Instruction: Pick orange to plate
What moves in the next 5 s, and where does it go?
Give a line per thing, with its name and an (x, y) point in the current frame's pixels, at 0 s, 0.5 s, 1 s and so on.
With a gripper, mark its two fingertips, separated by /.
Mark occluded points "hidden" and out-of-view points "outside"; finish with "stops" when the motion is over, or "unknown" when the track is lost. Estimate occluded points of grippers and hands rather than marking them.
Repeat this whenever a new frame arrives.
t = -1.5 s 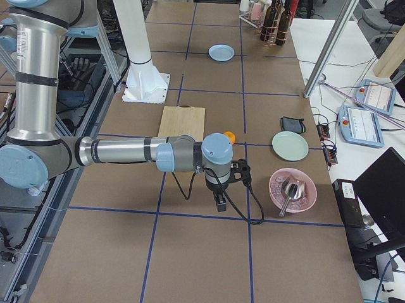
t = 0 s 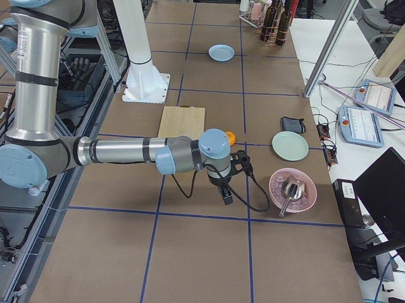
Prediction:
light blue plate: (221, 53) (221, 53) (221, 53) (221, 53) (221, 53) (222, 53) (222, 54) (223, 55) (232, 65) (237, 74) (233, 80)
robot's left gripper: outside outside/(238, 1) (237, 18)/(234, 23) (228, 36)/(228, 39) (223, 44)/(224, 47) (222, 46)/(222, 48) (222, 47)/(222, 48) (223, 47)/(223, 47) (229, 51)/(229, 51) (233, 68)/(233, 69) (223, 81)/(223, 82)
robot's right gripper: (220, 179)/(228, 200) (216, 180)/(223, 201) stops

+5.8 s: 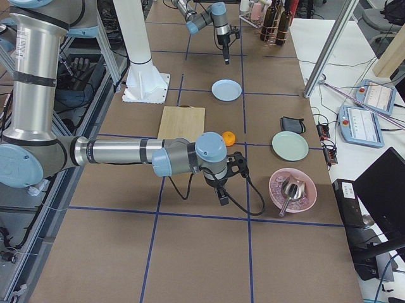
orange: (228, 139) hidden hidden (228, 139) (228, 139) (228, 139) (228, 139) (228, 139) (229, 126) (230, 108) (231, 90)
robot's left gripper: (227, 64)/(226, 68) (244, 24)/(239, 31) outside/(236, 4) outside stops
robot's right gripper: (215, 180)/(223, 201) (220, 166)/(229, 185) (226, 151)/(235, 169) (229, 142)/(237, 158) (229, 135)/(236, 149) (229, 127)/(234, 140) (227, 130)/(231, 142) (226, 134)/(231, 146) (229, 127)/(233, 137) (234, 98)/(235, 106) (232, 85)/(233, 93)

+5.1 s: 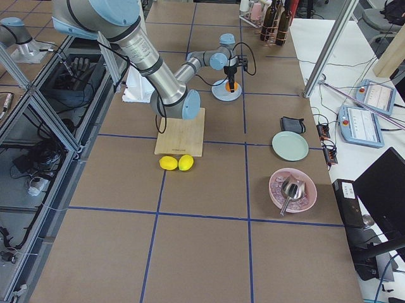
robot's right gripper: (232, 86)/(232, 93) (228, 88)/(228, 95) (231, 81)/(232, 90) (240, 80)/(242, 90) (247, 112)/(255, 124) (235, 161)/(240, 178) (220, 182)/(220, 202) (213, 186)/(212, 207) stops

